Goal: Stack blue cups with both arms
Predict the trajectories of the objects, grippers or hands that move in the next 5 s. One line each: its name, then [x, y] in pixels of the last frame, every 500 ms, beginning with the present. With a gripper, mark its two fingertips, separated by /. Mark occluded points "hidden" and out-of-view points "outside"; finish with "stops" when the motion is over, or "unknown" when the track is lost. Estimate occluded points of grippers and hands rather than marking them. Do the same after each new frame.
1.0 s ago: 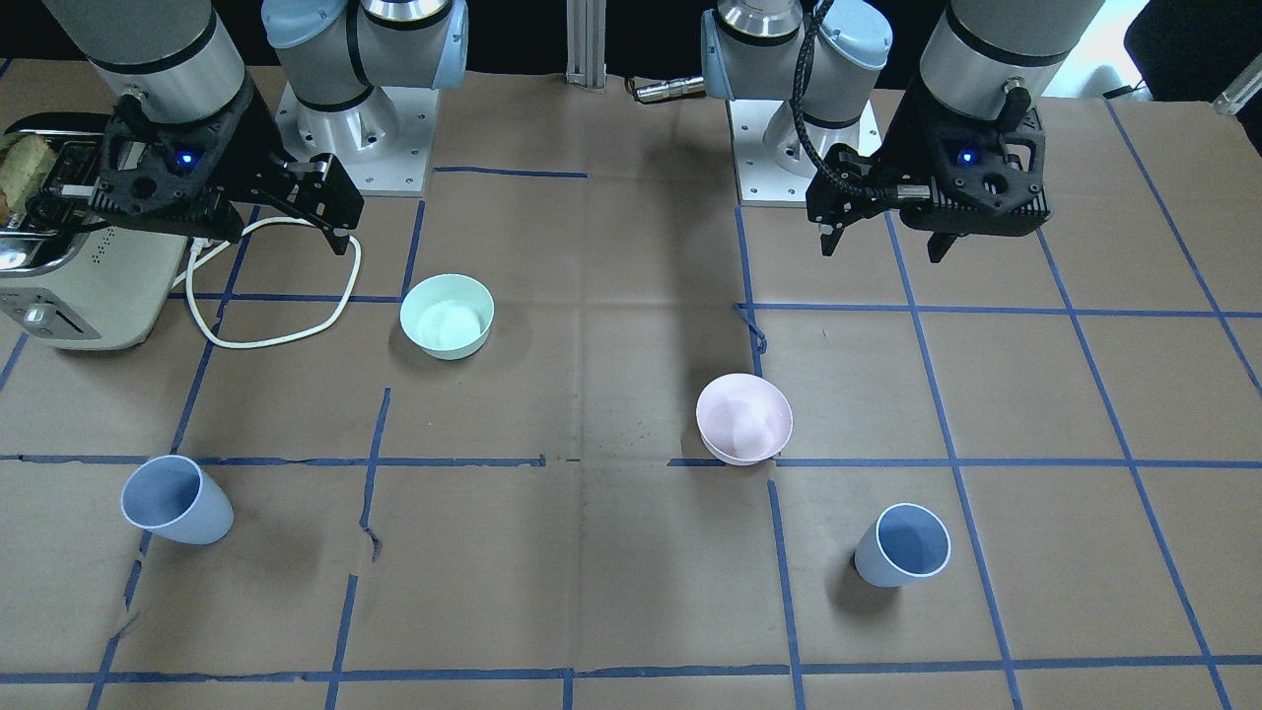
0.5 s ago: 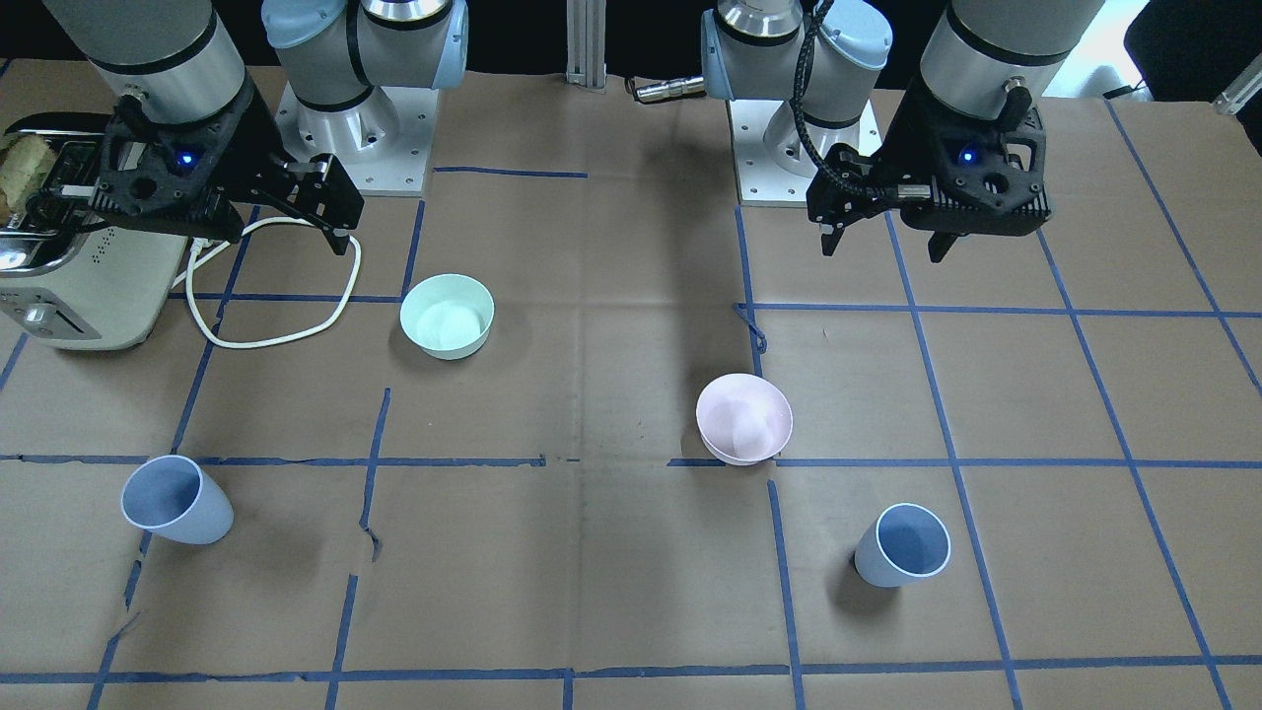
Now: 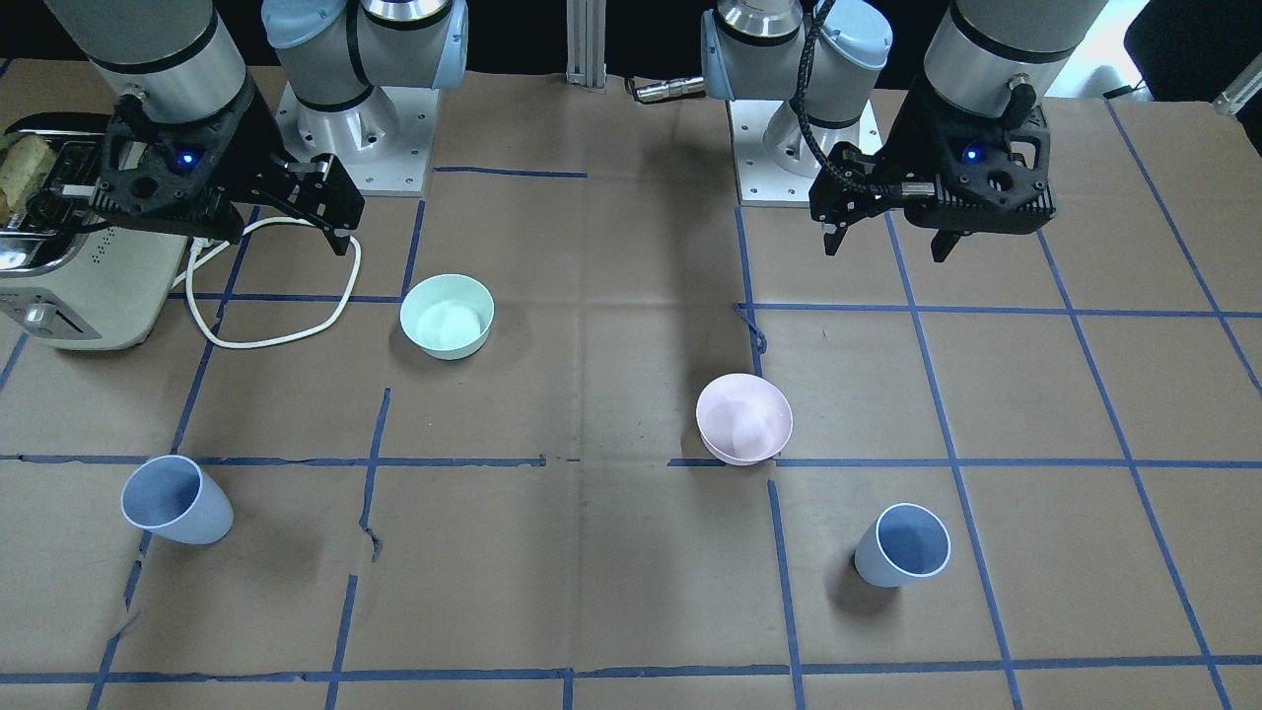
blue cup: [177, 501] [177, 501] [177, 501] [177, 501] [177, 501] [174, 498] [167, 492] [130, 453] [135, 395] [138, 353] [155, 356]
blue cup: [901, 546] [901, 546] [901, 546] [901, 546] [901, 546] [884, 547] [855, 548] [722, 548] [642, 551] [584, 553] [586, 554]
robot's left gripper: [931, 261]/[833, 255] [946, 368]/[849, 364] [934, 489]/[847, 488] [908, 528]/[828, 527] [885, 542]/[828, 541] [862, 550]/[853, 550] [819, 545]/[815, 545] [651, 543]/[647, 543] [576, 549]/[572, 550] [578, 533]/[530, 532] [605, 490]/[517, 487]
robot's right gripper: [340, 250]/[244, 239] [270, 297]/[172, 284] [116, 388]/[11, 386] [111, 463]/[14, 469] [161, 476]/[74, 480] [159, 478]/[111, 480] [119, 483]/[115, 484] [74, 403]/[68, 403] [81, 338]/[75, 338] [85, 338]/[80, 338] [92, 339]/[87, 339]

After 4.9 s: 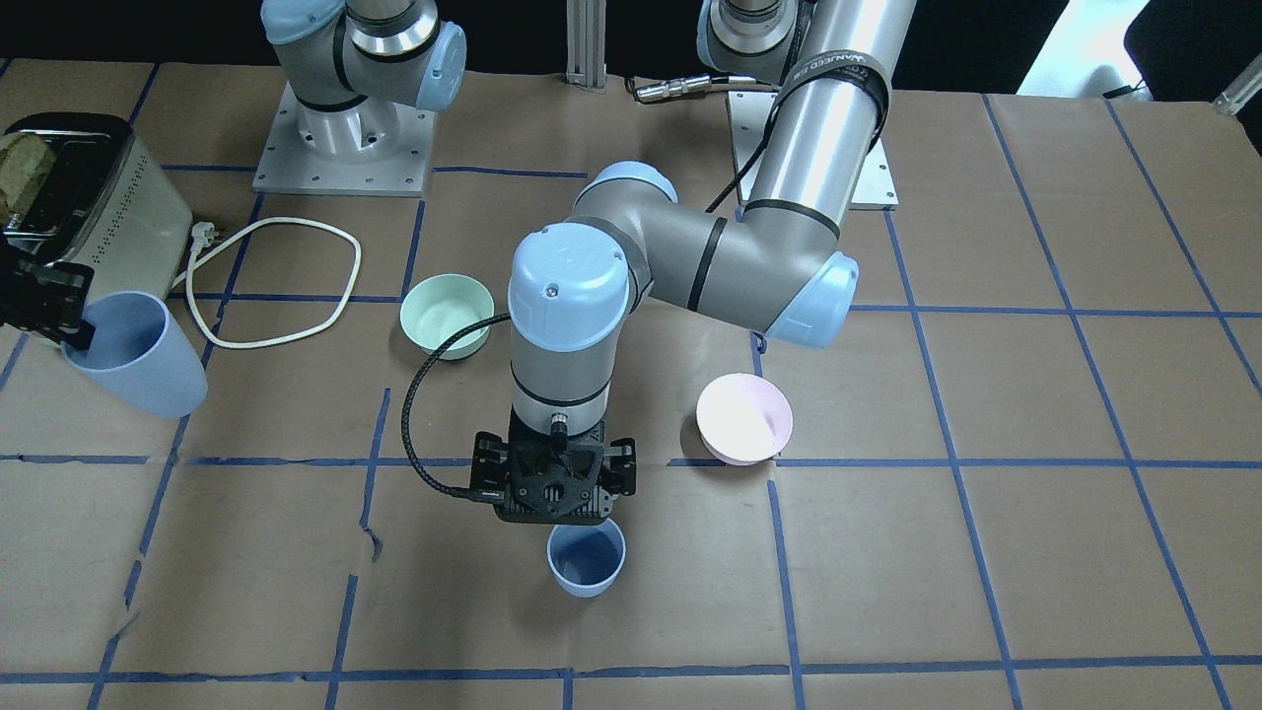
blue cup: [138, 353] [216, 364] [309, 387] [432, 434] [571, 494] [597, 516] [595, 529] [591, 534] stops
robot's left gripper: [597, 505]/[511, 502] [675, 424]/[583, 424] [793, 326]/[696, 320] [868, 265]/[776, 264] [878, 250]/[785, 250] stops
robot's right gripper: [87, 339]/[82, 339] [154, 344]/[149, 344] [289, 375]/[284, 375] [451, 403]/[446, 402] [551, 461]/[547, 460] [555, 499]/[551, 497] [556, 504]/[552, 503] [568, 516]/[515, 502] [472, 435]/[369, 418] [356, 299]/[255, 285] [339, 266]/[242, 251]

